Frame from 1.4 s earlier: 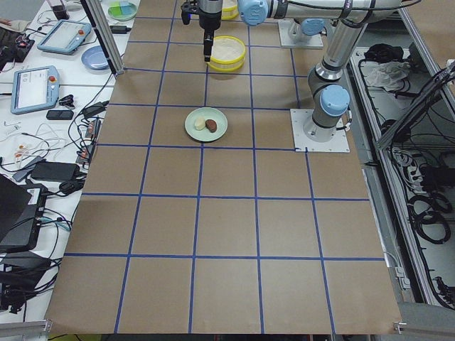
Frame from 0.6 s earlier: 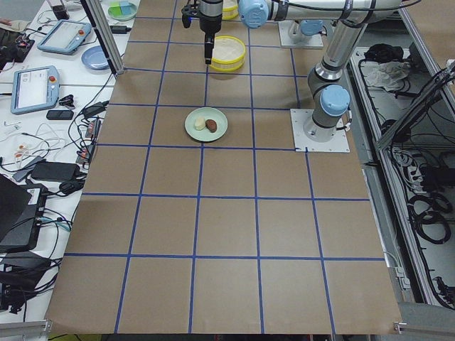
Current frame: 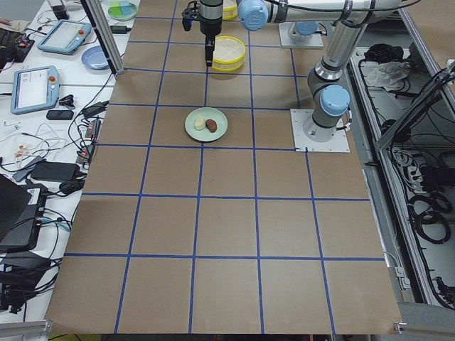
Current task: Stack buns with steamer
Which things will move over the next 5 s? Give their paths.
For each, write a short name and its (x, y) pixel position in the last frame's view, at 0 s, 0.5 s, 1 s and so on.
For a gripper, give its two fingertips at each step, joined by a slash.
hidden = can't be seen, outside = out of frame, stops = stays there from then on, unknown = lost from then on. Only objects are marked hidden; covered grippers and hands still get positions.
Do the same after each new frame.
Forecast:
pale cream bun: (200, 123) (200, 123) (200, 123) (200, 123) (200, 123) (200, 122) (201, 122) (201, 122) (202, 97) (203, 69) (214, 57)
yellow steamer tier: (223, 7) (223, 7) (223, 7) (223, 7) (222, 6) (218, 6) (215, 6) (212, 5) (213, 7) (215, 9) (214, 12)
left gripper: (208, 67)/(209, 63) (205, 82)/(206, 78) (202, 98)/(203, 93) (197, 112)/(200, 106) (194, 120)/(197, 115) (195, 124)/(198, 118) (196, 127)/(200, 121) (198, 125)/(200, 119) (199, 99)/(201, 94) (201, 71)/(203, 67) (213, 58)/(214, 54)

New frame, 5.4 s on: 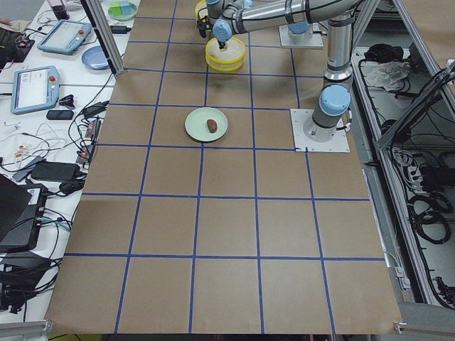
pale cream bun: (223, 48) (228, 54) (228, 56) (228, 56) hidden hidden hidden hidden hidden hidden hidden
yellow steamer tier: (213, 14) (213, 15) (217, 24) (222, 34) (225, 39) (225, 41) stops
left gripper: (222, 49)/(223, 45) (226, 54)/(228, 50) (220, 60)/(221, 57) (212, 66)/(212, 63) (206, 83)/(207, 80) (204, 105)/(205, 100) (206, 115)/(208, 109) (208, 124)/(210, 118) (210, 131)/(212, 124) (209, 131)/(211, 125) (206, 125)/(208, 120)

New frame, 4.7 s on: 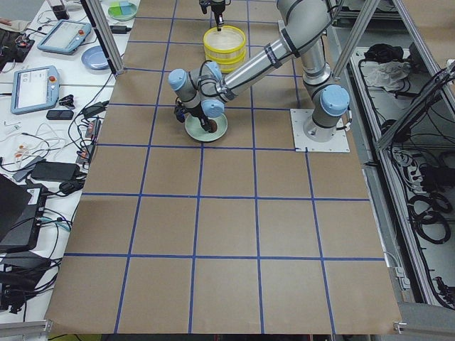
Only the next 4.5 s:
brown bun: (212, 126) (208, 118) (204, 111) (203, 99) hidden hidden hidden hidden hidden (227, 44)
left gripper: (209, 131)/(211, 125) (205, 122)/(207, 117) (200, 113)/(202, 108) (200, 102)/(202, 96) (204, 86)/(206, 80) (211, 68)/(213, 63) (218, 50)/(220, 45) (223, 42)/(224, 38) (224, 45)/(226, 40) (225, 48)/(227, 43)

